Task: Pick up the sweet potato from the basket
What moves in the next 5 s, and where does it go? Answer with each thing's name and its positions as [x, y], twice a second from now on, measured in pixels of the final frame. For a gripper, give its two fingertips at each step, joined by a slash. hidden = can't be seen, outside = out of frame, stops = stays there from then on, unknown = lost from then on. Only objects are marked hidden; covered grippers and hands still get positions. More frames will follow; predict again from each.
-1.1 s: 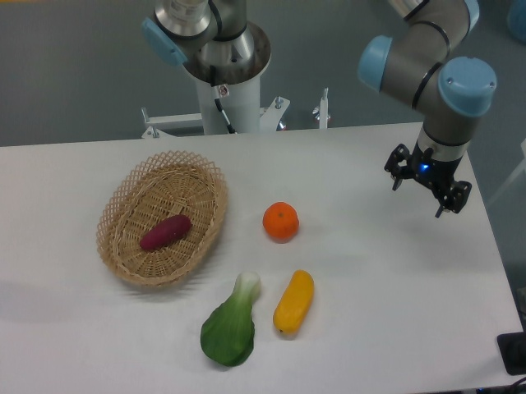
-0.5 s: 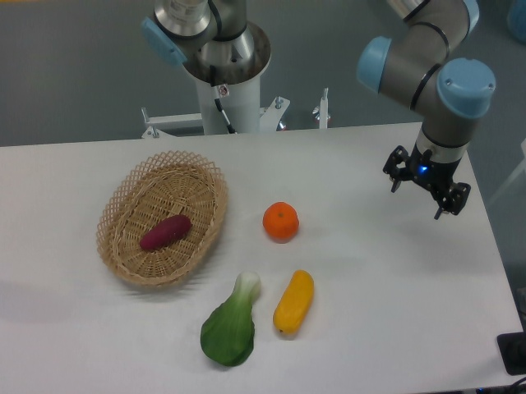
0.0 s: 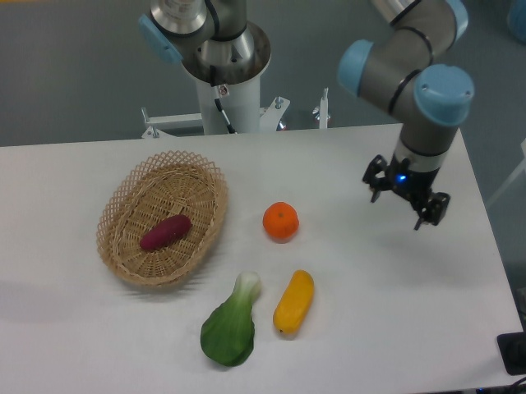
purple sweet potato: [165, 232] [165, 232] [165, 232] [165, 232] [165, 232] [165, 232] [178, 227] [237, 220] [296, 213] [359, 198] [406, 191]
gripper: [419, 224]/[379, 199] [353, 243]/[312, 219] [275, 240]/[237, 215] [202, 233]/[170, 206] [179, 237]/[149, 210] [172, 242]/[149, 220] [159, 236]/[158, 235] [197, 234]/[196, 234] [297, 218]/[295, 217] [378, 193]/[376, 193] [413, 196]/[411, 195]

